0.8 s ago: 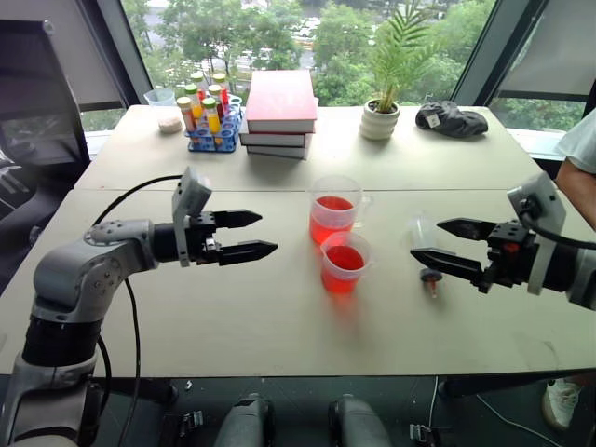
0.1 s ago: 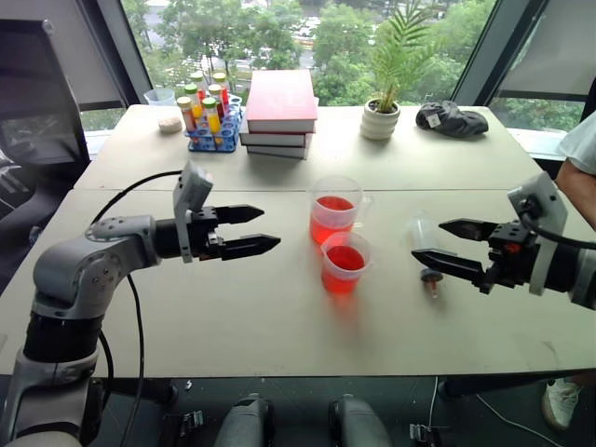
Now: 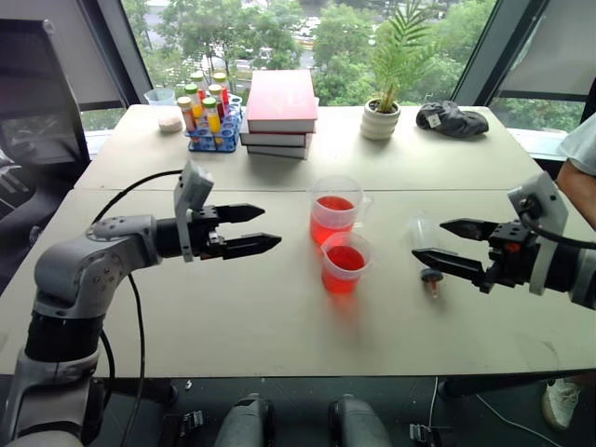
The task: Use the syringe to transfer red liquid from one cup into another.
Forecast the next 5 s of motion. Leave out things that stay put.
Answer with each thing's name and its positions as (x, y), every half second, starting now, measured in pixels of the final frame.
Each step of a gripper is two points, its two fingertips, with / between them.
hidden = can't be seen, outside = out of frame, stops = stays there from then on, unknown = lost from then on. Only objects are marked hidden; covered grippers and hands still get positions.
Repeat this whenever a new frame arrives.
clear plastic syringe: (426, 250) (426, 250) (430, 249) (433, 223) (372, 99) (333, 163) (333, 167) (332, 169) (332, 169) (330, 166) (327, 164)
left gripper: (265, 210)/(282, 238) (275, 210)/(291, 238) (278, 212)/(295, 240) (276, 210)/(293, 239) (277, 194)/(293, 223) (296, 142)/(315, 169) (319, 121)/(341, 145) (336, 117)/(346, 126) (337, 116)/(341, 121) (332, 108)/(339, 113) (325, 95)/(334, 102)
right gripper: (412, 251)/(439, 225) (415, 240)/(427, 235) (415, 239)/(422, 240) (412, 218)/(420, 219) (352, 88)/(386, 83) (317, 155)/(343, 152) (315, 161)/(341, 156) (315, 165)/(341, 158) (315, 166)/(341, 158) stops

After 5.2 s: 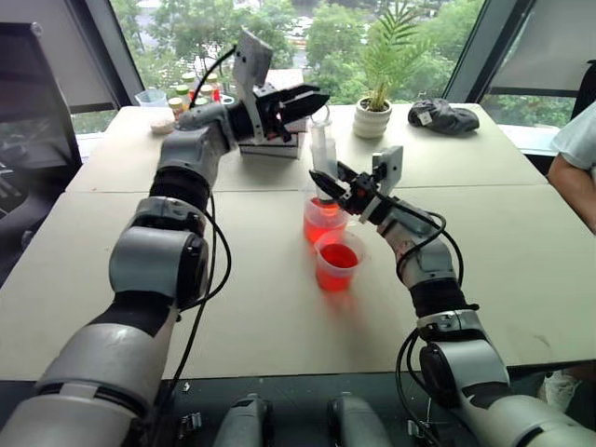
clear plastic syringe: (324, 165) (327, 162) (370, 114) (359, 184) (354, 191) (350, 193) (346, 196) (354, 186) (386, 167) (419, 195) (419, 248)
left gripper: (320, 88)/(331, 97) (310, 90)/(330, 115) (294, 107)/(312, 129) (333, 115)/(346, 140) (359, 116)/(370, 128) (357, 126)/(365, 135) (355, 136)/(360, 142) (348, 136)/(358, 149) (317, 147)/(333, 170) (290, 174)/(305, 197) (284, 197)/(301, 221)
right gripper: (308, 170)/(335, 161) (311, 168)/(337, 159) (346, 120)/(382, 113) (339, 188)/(372, 182) (332, 195)/(366, 187) (328, 194)/(362, 184) (324, 193)/(358, 182) (331, 184)/(367, 174) (363, 164)/(394, 159) (399, 187)/(415, 187) (408, 228)/(418, 228)

